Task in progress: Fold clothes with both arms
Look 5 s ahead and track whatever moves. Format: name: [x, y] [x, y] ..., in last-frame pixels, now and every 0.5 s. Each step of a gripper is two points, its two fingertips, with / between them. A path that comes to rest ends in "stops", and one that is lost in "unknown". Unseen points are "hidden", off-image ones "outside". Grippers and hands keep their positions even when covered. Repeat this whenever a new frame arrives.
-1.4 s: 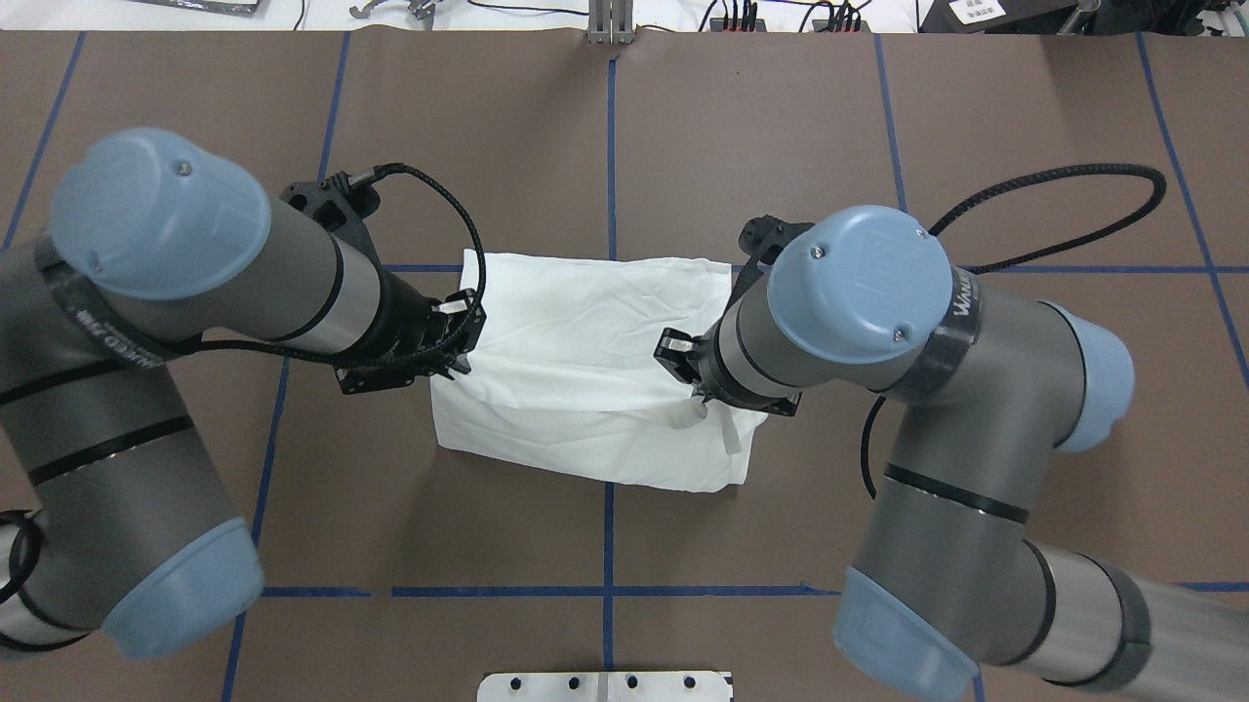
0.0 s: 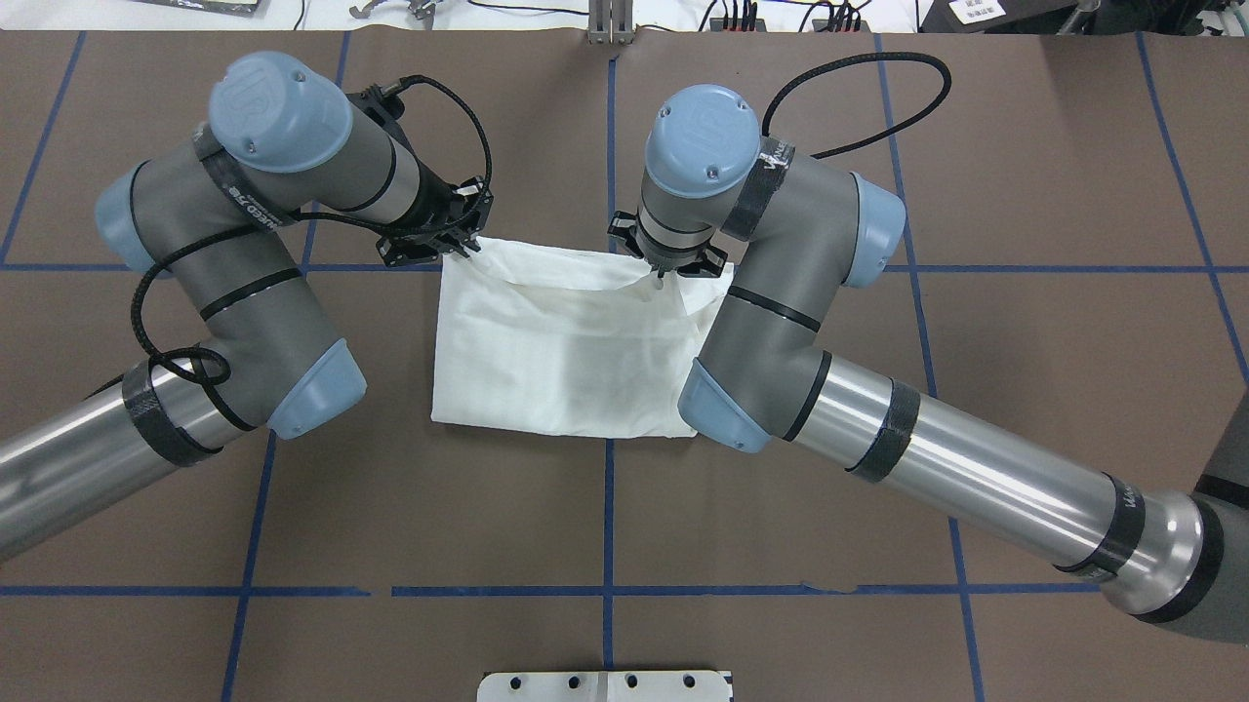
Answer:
robot's left gripper: [469, 249]/[474, 246] [442, 237]/[471, 217] [397, 221]/[458, 177] [390, 218]/[451, 174] [379, 211]/[441, 166] [348, 221]/[412, 179] [338, 224]/[403, 182] [274, 232]/[347, 199] [68, 185]/[154, 178] outside outside
robot's right gripper: [660, 269]/[662, 270] [644, 254]/[680, 269] [617, 246]/[685, 273] [591, 305]/[660, 327] [589, 308]/[658, 322] [592, 280]/[659, 291] [620, 208]/[687, 214] [681, 156]/[751, 158] [907, 118]/[982, 104] [1166, 141]/[1237, 112] outside

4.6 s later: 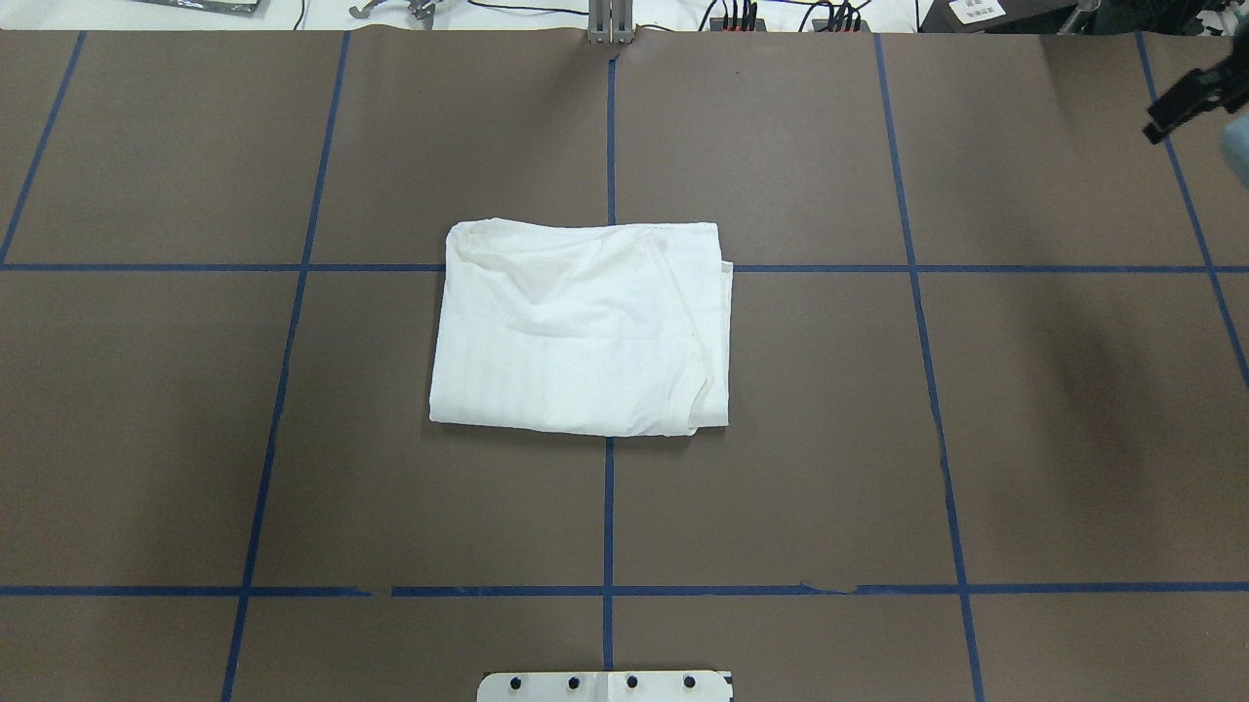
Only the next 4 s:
robot's right gripper: [1202, 151]/outside outside outside outside outside outside stops

